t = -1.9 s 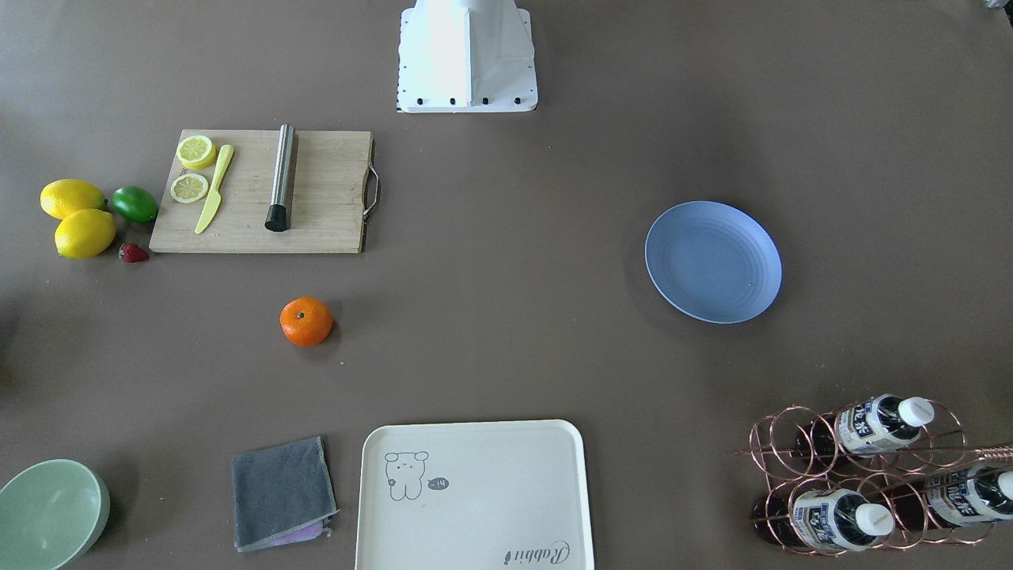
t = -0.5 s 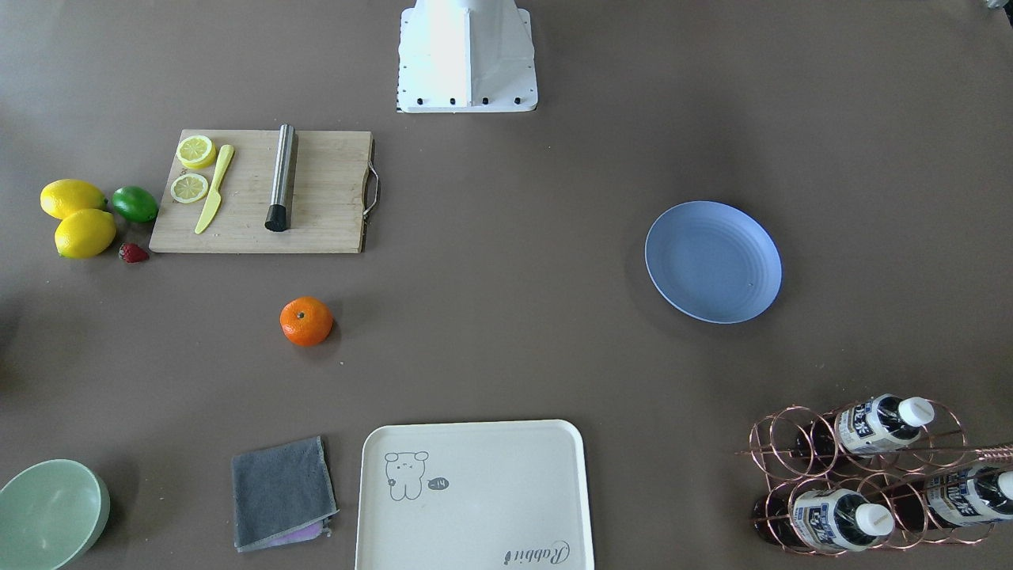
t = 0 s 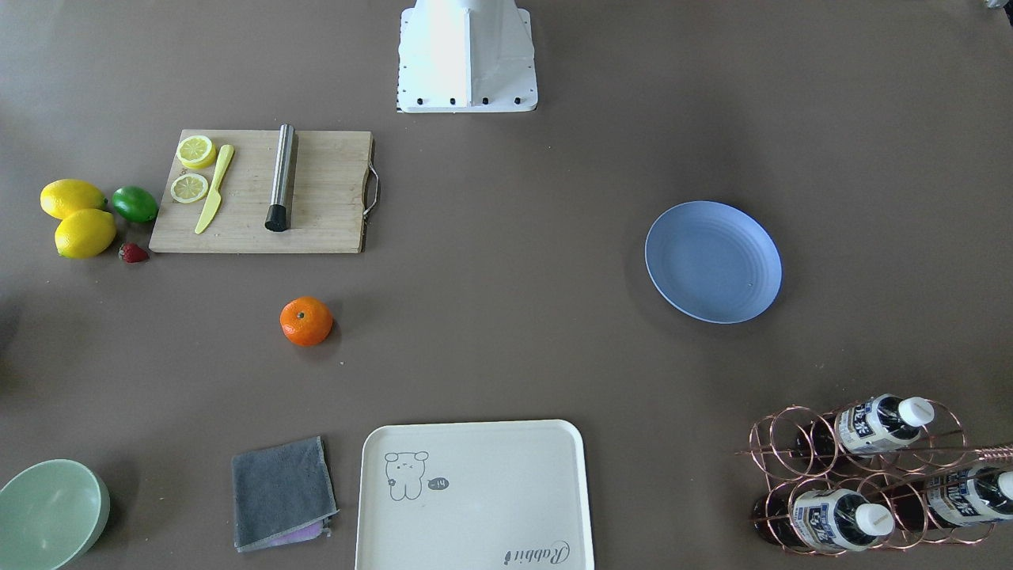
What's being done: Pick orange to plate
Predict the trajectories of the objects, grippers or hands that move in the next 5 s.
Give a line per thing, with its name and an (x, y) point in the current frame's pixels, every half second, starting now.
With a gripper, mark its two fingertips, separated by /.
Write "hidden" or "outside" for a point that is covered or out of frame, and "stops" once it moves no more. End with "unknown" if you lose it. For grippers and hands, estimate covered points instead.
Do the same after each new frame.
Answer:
robot's left gripper: outside outside outside outside outside outside outside outside outside/(956, 244) (888, 260)/(841, 257) (829, 259)/(784, 258)

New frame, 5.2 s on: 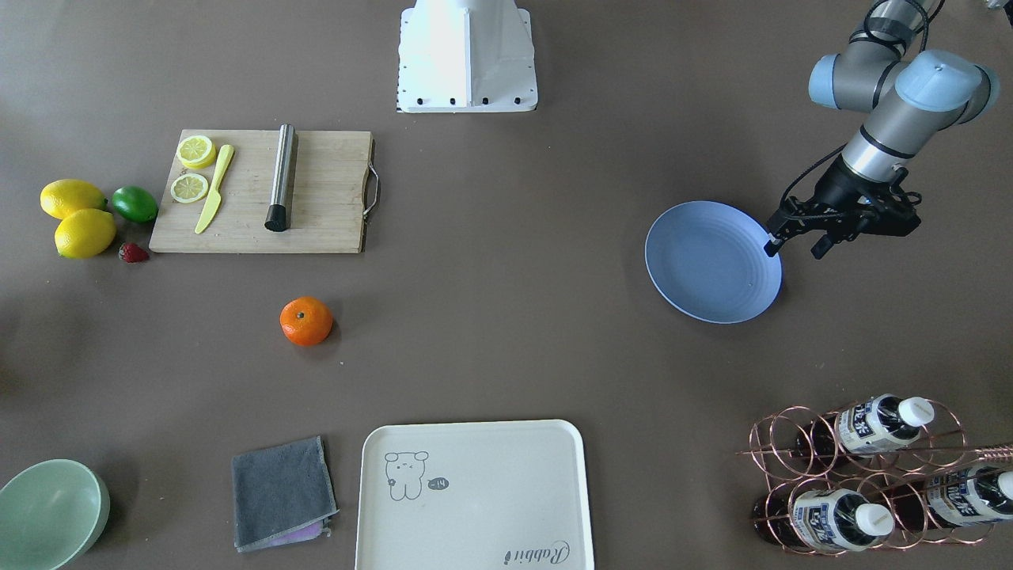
blue plate: (712, 261) (710, 259) (708, 256) (706, 253) (624, 266) (542, 279) (508, 277) (486, 270) (465, 264) stops
robot's left gripper: (814, 257)/(769, 254) (786, 257)/(746, 254) (765, 260)/(760, 260) (766, 252)/(763, 251) (732, 262)/(730, 262) (618, 270)/(615, 270) (533, 248)/(530, 248) (523, 242)/(520, 243) (546, 243)/(513, 247) (556, 241)/(510, 245) (562, 242)/(516, 247)
robot's right gripper: outside (4, 277)/outside (7, 278)/outside (14, 280)/outside (99, 291)/(32, 291) (245, 297)/(182, 294) (300, 306)/(239, 302) (313, 321)/(253, 318) (324, 317)/(265, 313) (331, 320)/(274, 316) (338, 330)/(288, 326)

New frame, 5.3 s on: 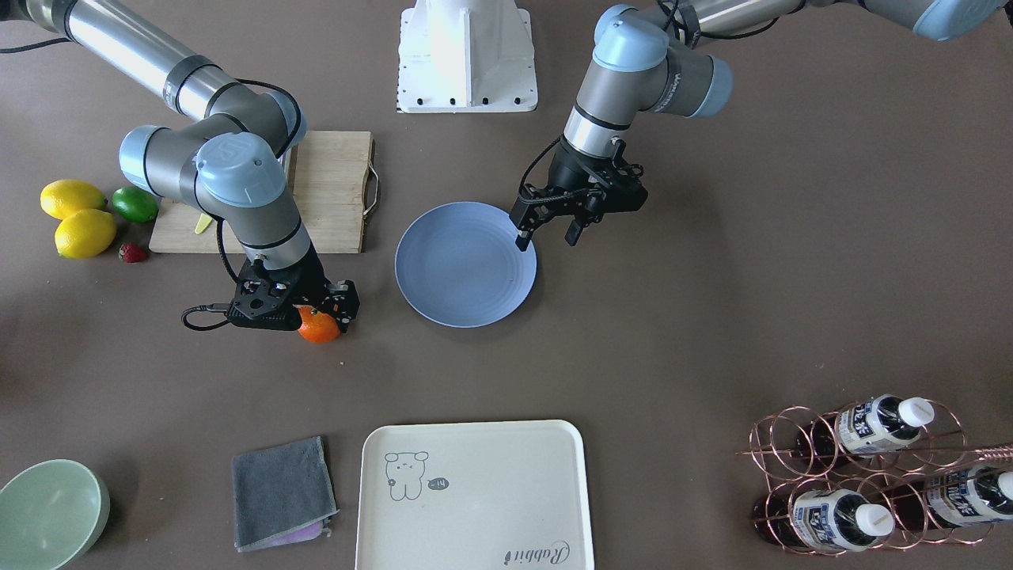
orange: (318, 320) (377, 302) (433, 284) (455, 269) (464, 264) stops
robot's left gripper: (572, 247)/(525, 251) (671, 278)/(617, 276) (775, 283)/(717, 284) (879, 266)/(820, 260) (957, 253)/(894, 242) (966, 251)/(903, 240) (979, 248)/(916, 238) outside/(1001, 216) outside outside outside
robot's right gripper: (349, 326)/(304, 323) (409, 312)/(362, 310) (460, 289)/(413, 288) (480, 275)/(434, 275) (488, 269)/(444, 269) (488, 267)/(439, 266) (481, 239)/(420, 237) (303, 226)/(229, 223) (15, 228)/outside outside outside

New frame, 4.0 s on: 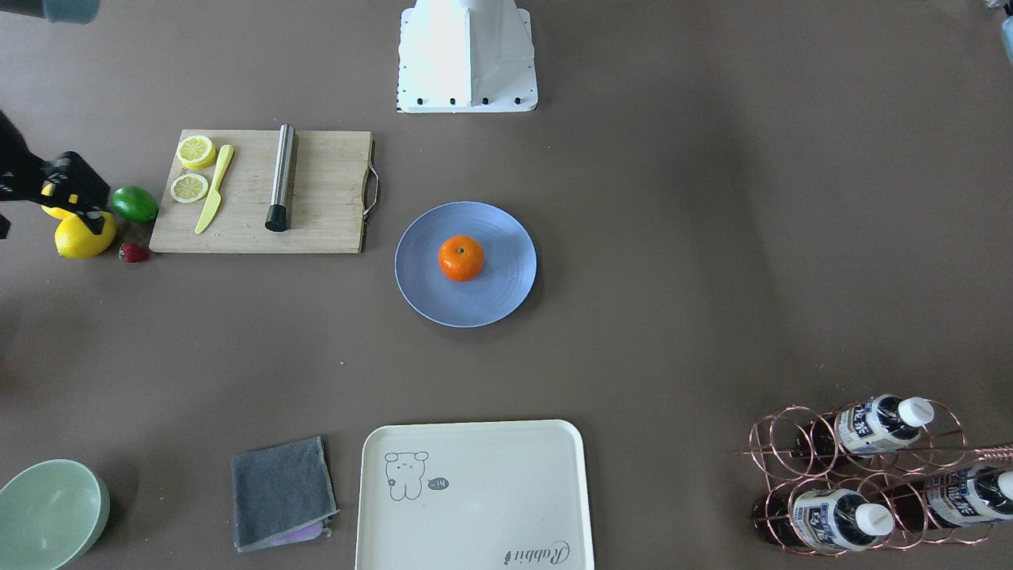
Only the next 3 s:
robot's right gripper: (35, 228)/outside outside outside outside outside stops

